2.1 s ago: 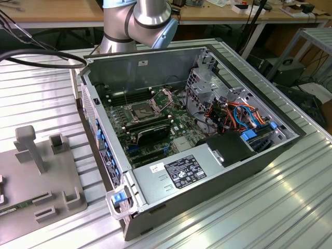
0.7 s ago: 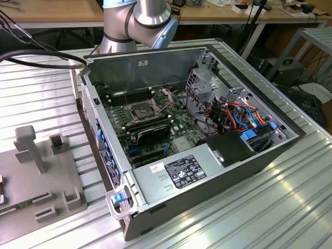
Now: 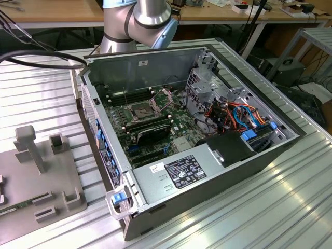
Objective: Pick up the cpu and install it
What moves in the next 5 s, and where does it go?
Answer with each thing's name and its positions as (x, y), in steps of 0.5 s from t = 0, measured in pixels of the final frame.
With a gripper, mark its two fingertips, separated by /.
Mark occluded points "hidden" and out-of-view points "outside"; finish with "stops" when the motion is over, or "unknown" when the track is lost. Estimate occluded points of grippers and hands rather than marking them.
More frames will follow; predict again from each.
gripper: outside outside outside outside outside outside (6, 187)/outside stops

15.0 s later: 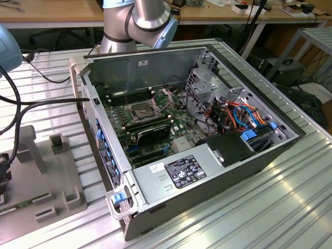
gripper: (4, 187)/outside (4, 187)/outside (4, 187)/outside (4, 187)/outside (3, 188)/outside (3, 188)/outside (1, 187)/outside outside stops

